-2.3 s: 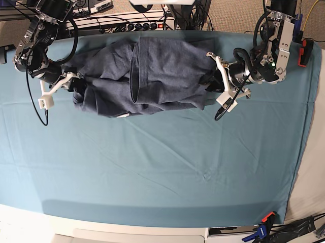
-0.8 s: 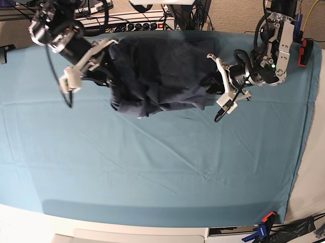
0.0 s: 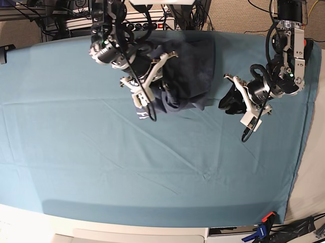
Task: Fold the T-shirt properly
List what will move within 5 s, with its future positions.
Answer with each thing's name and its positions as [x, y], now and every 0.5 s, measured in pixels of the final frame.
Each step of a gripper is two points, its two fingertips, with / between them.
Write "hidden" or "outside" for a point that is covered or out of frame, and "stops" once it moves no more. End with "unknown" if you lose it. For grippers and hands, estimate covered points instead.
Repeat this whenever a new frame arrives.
robot's left gripper: [229, 113]/[223, 108] [229, 113]/[223, 108] [229, 113]/[223, 108] [229, 113]/[223, 108] [229, 113]/[223, 108] [229, 113]/[223, 109] [229, 113]/[223, 109] [240, 111]/[235, 107] [239, 72]/[239, 71] [221, 44]/[220, 44] [193, 46]/[193, 45]
robot's right gripper: [173, 81]/[171, 82] [183, 73]/[181, 74] [204, 62]/[197, 68] [211, 66]/[206, 74] [134, 92]/[133, 92] [148, 71]/[147, 71] [185, 51]/[185, 52] [193, 86]/[193, 87] [151, 138]/[151, 138] [148, 159]/[148, 160] [148, 158]/[148, 158]

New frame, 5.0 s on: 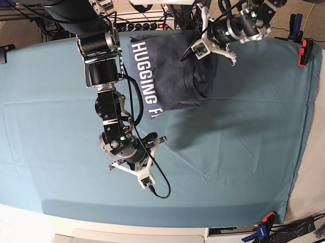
dark blue T-shirt with white lettering: [174, 72] [176, 76] [178, 80] [180, 80] [181, 79] [181, 79] [180, 81] [181, 86] [185, 88] [187, 88] [187, 88]
robot's left gripper: [193, 46]/[193, 45] [194, 69]/[194, 69] [201, 84]/[201, 83] [231, 111]/[231, 110] [241, 65]/[241, 65] [222, 66]/[222, 66] [203, 64]/[203, 64] [203, 90]/[202, 90] [207, 112]/[207, 112] [222, 119]/[222, 119] [248, 123]/[248, 123]
robot's right gripper: [148, 158]/[148, 158] [151, 135]/[151, 136] [145, 122]/[145, 122] [150, 104]/[149, 104] [146, 106]/[145, 106] [146, 106]/[146, 106] [144, 106]/[144, 106] [150, 97]/[150, 97] [157, 74]/[156, 74] [128, 87]/[128, 87] [128, 89]/[127, 89]

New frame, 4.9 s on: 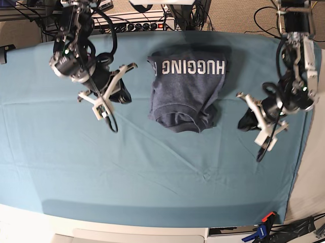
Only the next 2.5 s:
robot's left gripper: [242, 129]/[241, 129] [279, 73]/[279, 72] [279, 16]/[279, 16] outside outside outside
robot's right gripper: [128, 94]/[128, 95] [90, 39]/[90, 39] [53, 10]/[52, 10] outside outside outside

